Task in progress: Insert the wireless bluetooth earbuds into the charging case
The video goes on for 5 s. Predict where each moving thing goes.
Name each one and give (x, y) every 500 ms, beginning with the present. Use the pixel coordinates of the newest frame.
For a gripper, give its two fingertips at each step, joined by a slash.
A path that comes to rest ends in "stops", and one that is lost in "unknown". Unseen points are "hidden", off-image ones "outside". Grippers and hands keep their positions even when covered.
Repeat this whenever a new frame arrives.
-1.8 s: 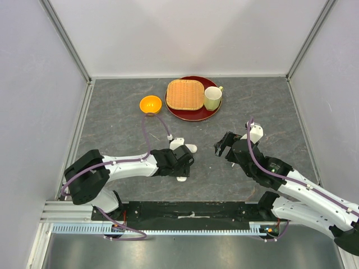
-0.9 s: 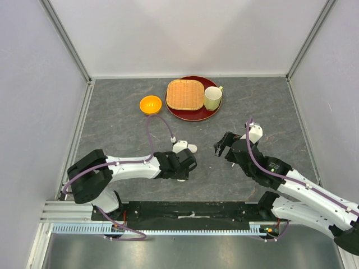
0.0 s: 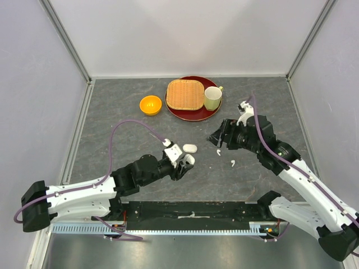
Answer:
white earbud charging case: (189, 160) (192, 160) (192, 160) (192, 160) (192, 160) (192, 155) (195, 148) (195, 143) stops
robot's left gripper: (187, 156)/(193, 165) (191, 155)/(195, 165) (191, 155)/(195, 166) (192, 156)/(195, 166) (192, 156)/(195, 166) (187, 150)/(195, 168) (175, 144)/(188, 159) (177, 139)/(182, 144) (190, 139)/(187, 146) (197, 143)/(196, 148) (199, 144)/(198, 145)
robot's right gripper: (208, 138)/(221, 138) (195, 153)/(203, 150) (190, 160)/(197, 157) (190, 160)/(195, 158) (191, 160)/(193, 159) (191, 153)/(194, 152) (203, 136)/(205, 136) (199, 139)/(201, 138) (196, 139)/(197, 138) stops

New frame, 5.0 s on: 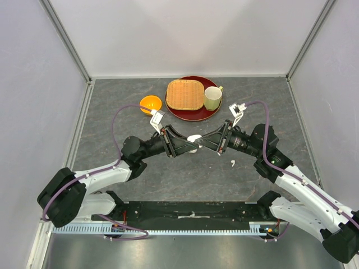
white earbud charging case: (195, 141) (194, 142) (186, 141) (186, 142) (187, 143) stops
robot's left gripper: (199, 144)/(198, 145) (199, 145)/(199, 147) (188, 143)/(190, 147) (187, 141)/(189, 146) (188, 142)/(190, 146) (188, 142)/(191, 147) (189, 143)/(191, 147) (181, 135)/(191, 150) (173, 138)/(182, 154) (181, 139)/(188, 155) (187, 141)/(192, 152)
robot's right gripper: (196, 139)/(197, 138) (195, 140)/(201, 137) (198, 133)/(206, 135) (190, 135)/(196, 142) (187, 138)/(191, 145) stops

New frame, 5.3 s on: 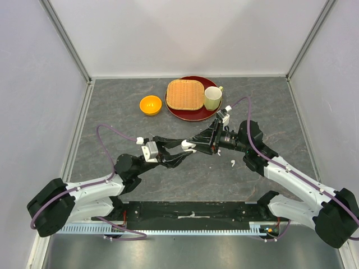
robot's left gripper: (188, 140)/(193, 151) (190, 140)/(194, 148) (192, 141)/(195, 147) (192, 140)/(195, 148) (193, 141)/(195, 147) (194, 141)/(196, 146) (194, 141)/(196, 146) (192, 140)/(195, 145) (191, 142)/(193, 147) (197, 146)/(197, 152) (198, 147)/(198, 153)
robot's right gripper: (188, 140)/(189, 145) (188, 141)/(189, 146) (187, 141)/(189, 146) (187, 140)/(188, 145) (187, 140)/(188, 145) (187, 140)/(188, 145) (187, 140)/(188, 145) (188, 139)/(191, 146) (196, 135)/(203, 135) (194, 146)/(201, 140) (191, 149)/(200, 143)

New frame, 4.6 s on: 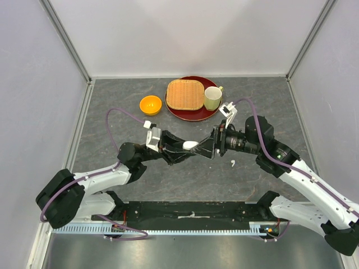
white earbud charging case: (190, 146) (190, 147) (189, 149) (180, 149) (173, 149) (168, 150) stops
robot's left gripper: (198, 146)/(198, 152) (198, 148)/(198, 154) (195, 152)/(195, 158) (187, 151)/(188, 156) (179, 151)/(180, 156) (175, 151)/(176, 156) stops
robot's right gripper: (192, 149)/(200, 143) (192, 148)/(200, 143) (191, 143)/(200, 138) (199, 130)/(211, 129) (221, 125)/(238, 133) (229, 133)/(247, 141) (235, 153)/(245, 156) (230, 158)/(239, 161) stops

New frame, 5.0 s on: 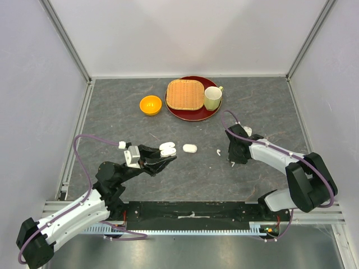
white wireless earbud: (233, 163) (233, 163) (233, 163) (233, 163) (229, 163) hidden hidden hidden (182, 143) hidden hidden
robot's right gripper: (231, 160)/(238, 162) (232, 160)/(237, 161) (232, 160)/(236, 161) (232, 160)/(235, 161) (228, 159)/(231, 159) (225, 146)/(228, 146) (218, 134)/(221, 134) (190, 140)/(193, 139) (180, 142)/(183, 141) (176, 143)/(180, 142) (174, 145)/(177, 143)

